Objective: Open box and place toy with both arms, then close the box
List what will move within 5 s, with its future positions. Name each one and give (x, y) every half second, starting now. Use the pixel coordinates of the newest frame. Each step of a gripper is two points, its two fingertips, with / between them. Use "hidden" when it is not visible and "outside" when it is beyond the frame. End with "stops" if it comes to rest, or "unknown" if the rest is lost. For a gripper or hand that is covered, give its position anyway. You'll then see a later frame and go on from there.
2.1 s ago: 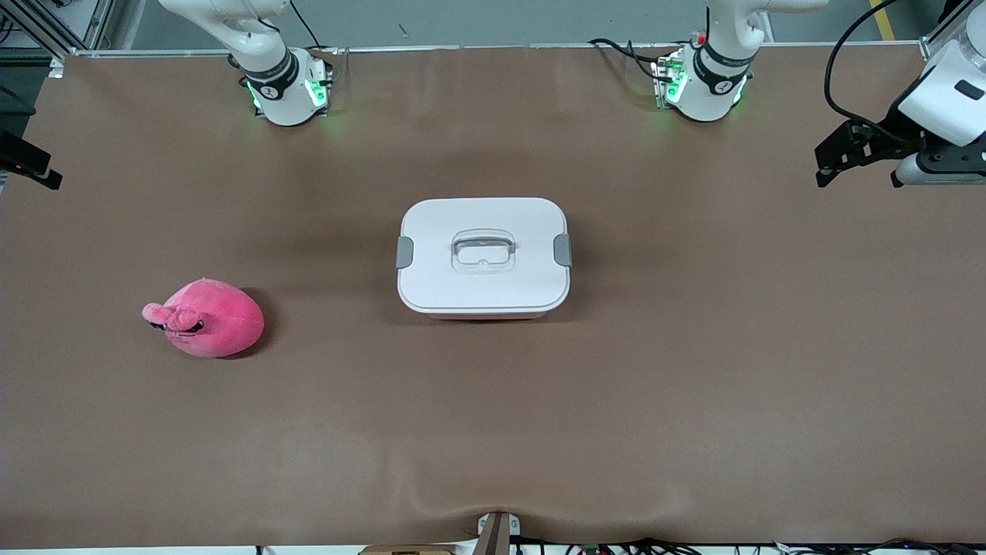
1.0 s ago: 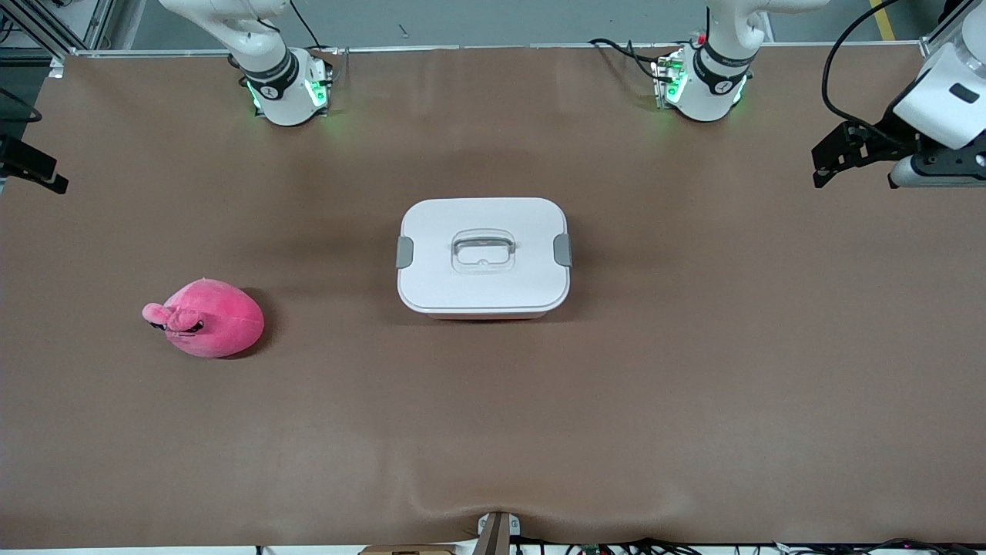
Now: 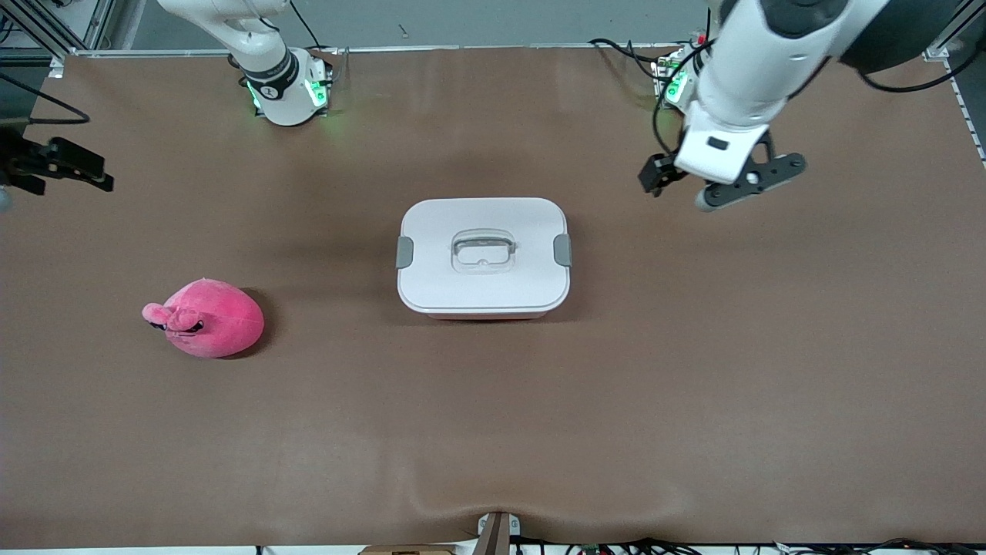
white box lid with handle: (484, 254) (484, 254) (484, 254) (484, 254) (484, 254) (484, 254) (484, 254) (484, 253) (484, 253) (493, 246) (553, 250)
pink plush toy: (208, 318) (208, 318) (208, 318) (208, 318) (208, 318) (209, 318) (211, 318) (212, 318) (220, 315) (227, 306) (248, 284)
robot's left gripper: (654, 192)/(707, 171) (577, 209)/(614, 174) (520, 229)/(541, 188) (493, 239)/(501, 199) (483, 247)/(481, 209) (482, 252)/(482, 217) (482, 251)/(483, 225) (484, 245)/(484, 240) (484, 246)/(484, 243) (488, 236)/(488, 233) (547, 239)/(547, 235)
robot's right gripper: (47, 189)/(110, 185) (99, 237)/(157, 231) (148, 302)/(199, 294) (142, 319)/(191, 309) (160, 329)/(198, 321) (164, 325)/(197, 318) (171, 323)/(191, 319) (179, 316)/(182, 315) (179, 310)/(182, 310) (187, 299)/(190, 298) (207, 266)/(209, 264)

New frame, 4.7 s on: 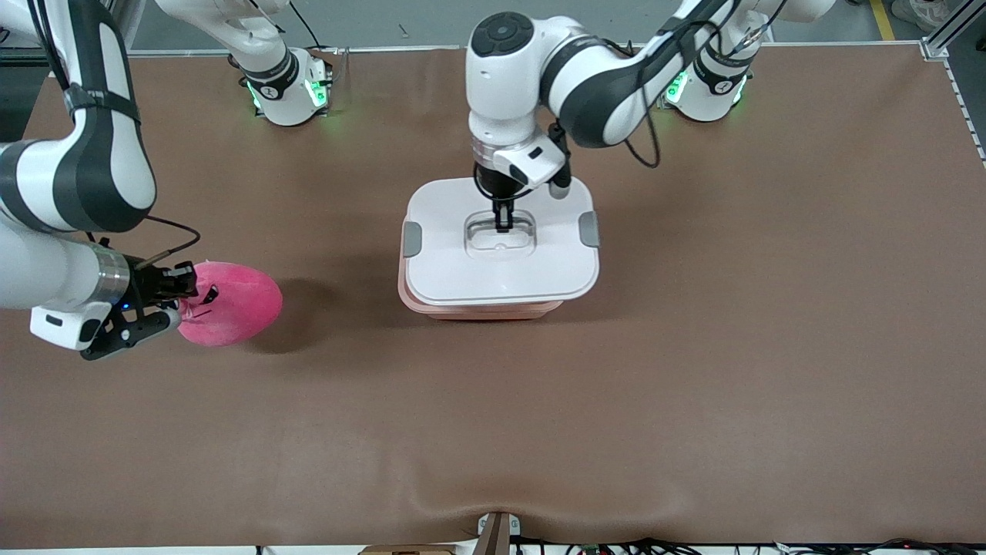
white box lid with handle: (501, 240) (595, 258) (679, 269) (745, 273) (767, 276) (762, 273) (760, 272) (750, 268) (739, 264) (690, 256) (606, 246)
pink plush toy: (228, 304) (265, 267) (333, 228) (399, 224) (442, 219) (443, 246) (433, 257) (458, 259) (488, 261) (502, 262) (502, 262)
robot's left gripper: (502, 231)/(502, 227) (594, 252)/(594, 248) (679, 268)/(681, 264) (755, 271)/(757, 268) (778, 280)/(781, 277) (770, 277)/(773, 275) (767, 276)/(770, 273) (763, 275)/(766, 272) (759, 272)/(761, 269) (700, 255)/(702, 252) (605, 245)/(606, 241)
robot's right gripper: (191, 291)/(193, 290) (221, 244)/(223, 242) (315, 200)/(317, 198) (388, 185)/(389, 183) (436, 180)/(436, 178) (441, 207)/(440, 205) (433, 225)/(432, 223) (430, 233)/(429, 231) (431, 252)/(418, 220) (353, 283)/(349, 232) (242, 293)/(265, 239)

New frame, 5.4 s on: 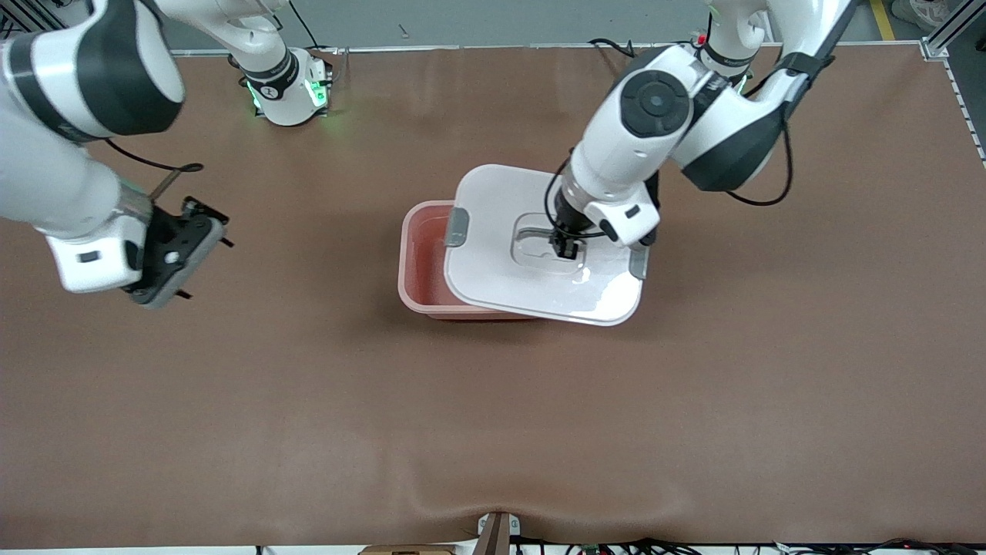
white box lid with handle: (547, 245) (505, 248) (489, 252) stops
robot's left gripper: (551, 242)/(552, 238) (508, 243)/(507, 240) (488, 245)/(488, 242) stops
robot's right gripper: (184, 292)/(224, 245) (91, 252)/(152, 225) (32, 195)/(96, 194) (20, 191)/(85, 193) (16, 197)/(82, 196) (19, 198)/(84, 197) (22, 198)/(87, 197) stops

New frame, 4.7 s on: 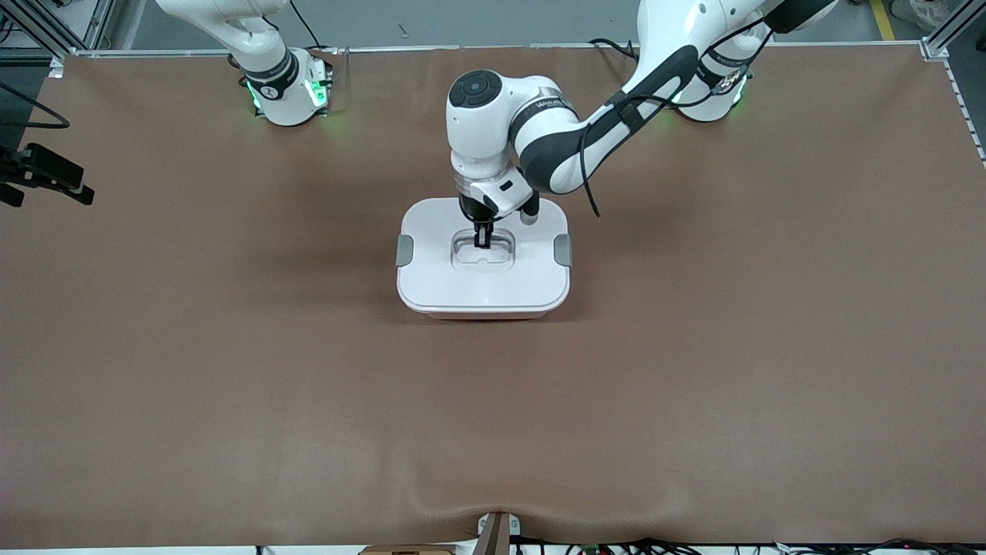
robot's left gripper: (484, 246)/(484, 243) (485, 247)/(485, 244) (488, 250)/(488, 244) (490, 251)/(494, 219) (531, 254)/(533, 209) (598, 280)/(614, 233) (678, 296)/(715, 257) (745, 297)/(795, 273) (793, 272)/(854, 256) (835, 228)/(903, 216) (845, 194)/(913, 188)
robot's right gripper: (24, 200)/(89, 199) (26, 201)/(92, 198) (26, 201)/(91, 199) (25, 202)/(90, 200) (13, 213)/(80, 211) (8, 207)/(76, 206) stops

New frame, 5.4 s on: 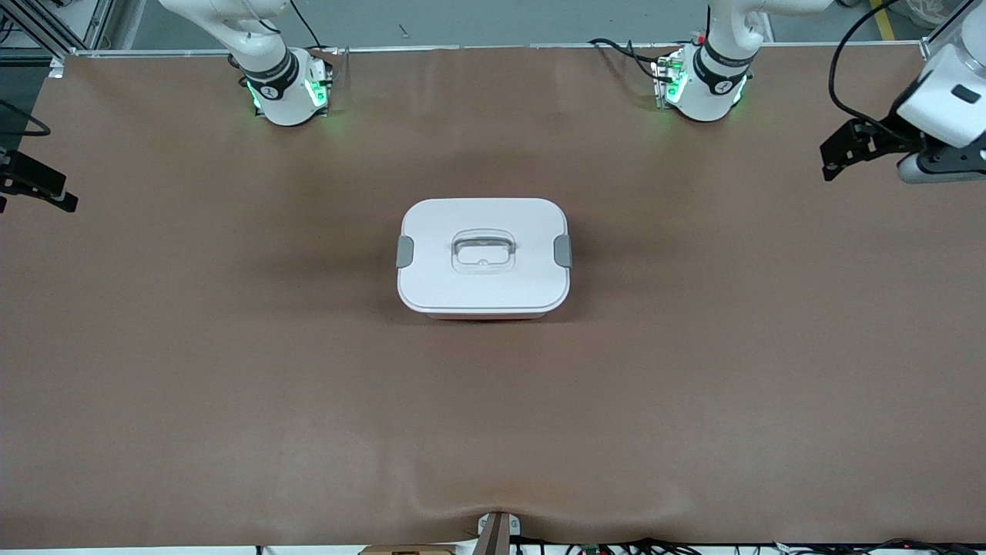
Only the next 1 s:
robot's left gripper: (826, 177)/(894, 173) (808, 166)/(876, 163) (815, 167)/(884, 164)

